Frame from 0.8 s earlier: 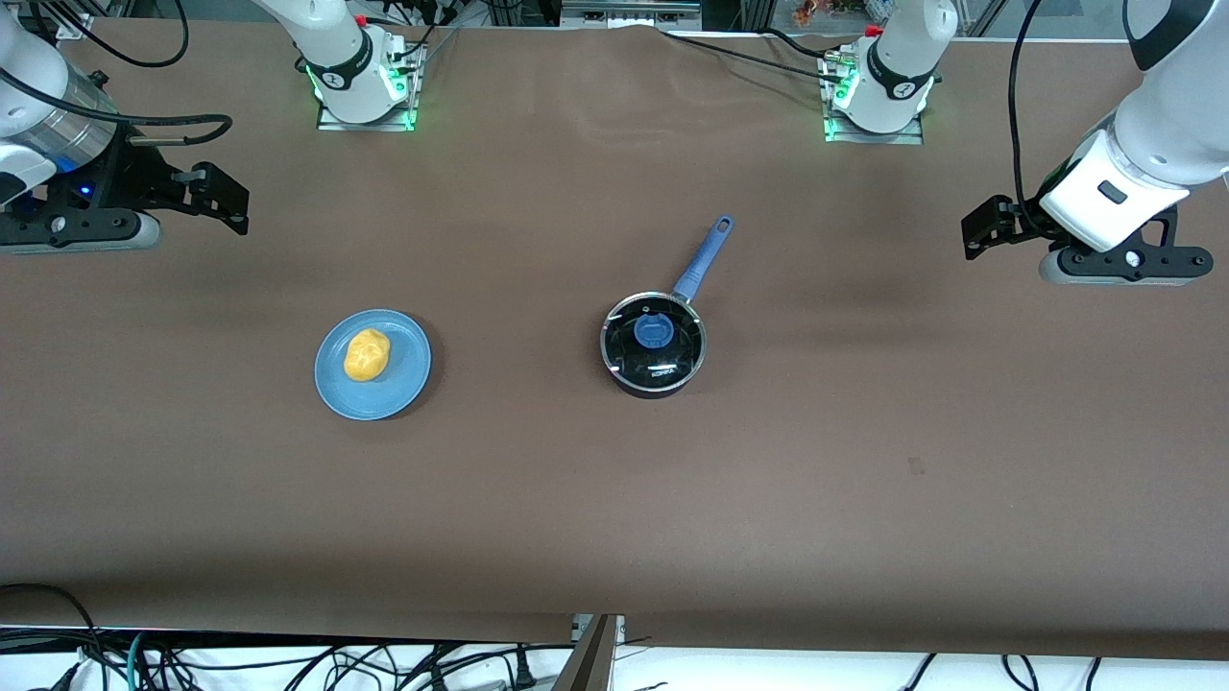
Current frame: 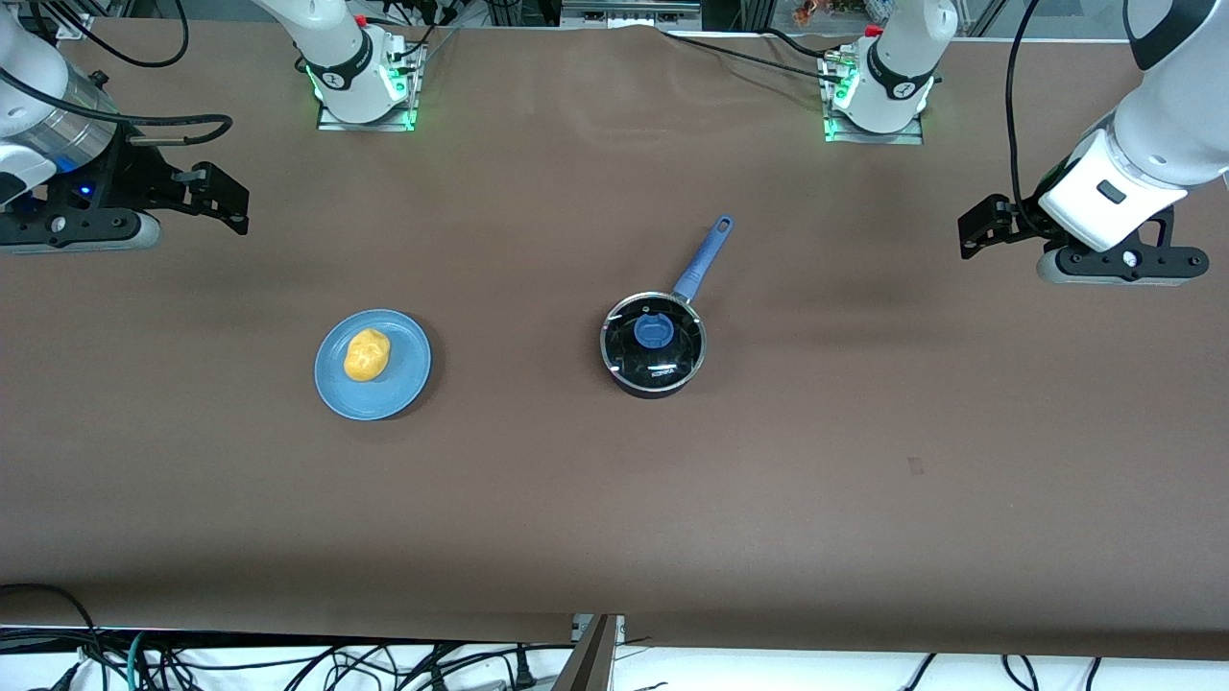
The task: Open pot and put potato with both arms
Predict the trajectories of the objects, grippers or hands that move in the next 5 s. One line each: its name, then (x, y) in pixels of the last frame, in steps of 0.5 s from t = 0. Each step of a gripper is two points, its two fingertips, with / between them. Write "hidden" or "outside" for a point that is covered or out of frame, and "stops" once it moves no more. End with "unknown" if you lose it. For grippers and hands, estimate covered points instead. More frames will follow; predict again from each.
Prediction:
glass lid with blue knob: (653, 340) (653, 340) (653, 340) (653, 340) (653, 340) (653, 340) (653, 340) (653, 340) (657, 335) (750, 345) (891, 381)
robot's left gripper: (965, 251)/(1042, 253) (965, 250)/(1041, 252) (943, 241)/(1017, 246) (808, 252)/(874, 269) (671, 302)/(731, 307) (626, 330)/(683, 335) (622, 326)/(676, 332) (632, 331)/(672, 335) (634, 329)/(672, 333) (724, 321)/(769, 323) (891, 373)/(936, 382)
robot's right gripper: (161, 232)/(242, 229) (161, 232)/(242, 229) (161, 232)/(242, 229) (160, 232)/(240, 229) (170, 239)/(249, 236) (175, 244)/(253, 241) (175, 244)/(253, 241) (174, 245)/(253, 241) (174, 245)/(253, 241) (174, 245)/(253, 241) (187, 256)/(263, 253)

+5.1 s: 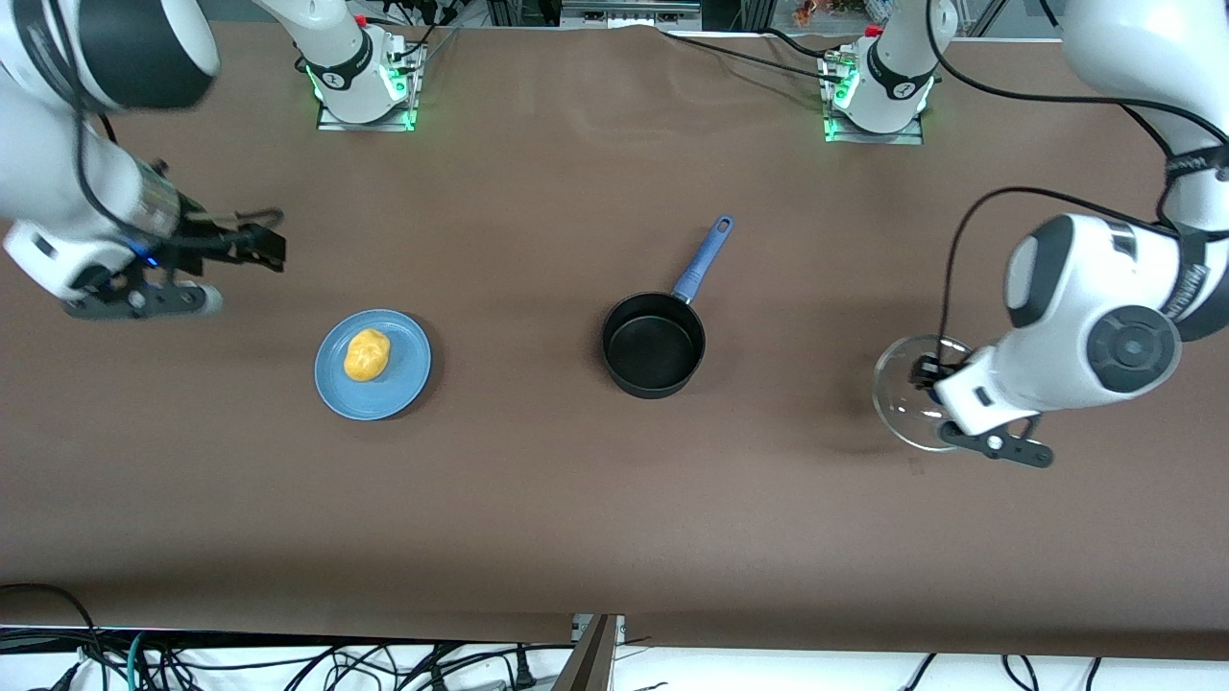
yellow potato: (367, 355) (367, 355) (367, 355) (367, 355) (367, 355) (367, 355) (371, 348) (451, 324) (603, 313) (645, 331) (645, 359)
robot's left gripper: (920, 382)/(963, 393) (915, 380)/(951, 392) (899, 371)/(935, 383) (902, 369)/(953, 386) (908, 340)/(965, 356) (952, 277)/(1026, 286) (1011, 250)/(1091, 253) (1007, 233)/(1086, 235) stops
robot's right gripper: (202, 267)/(275, 264) (253, 309)/(319, 305) (317, 340)/(372, 336) (329, 353)/(381, 351) (339, 364)/(387, 362) (349, 372)/(379, 371) (346, 371)/(377, 369) (426, 343)/(460, 341) (587, 319)/(619, 321) (619, 331)/(651, 334) (599, 333)/(655, 340)

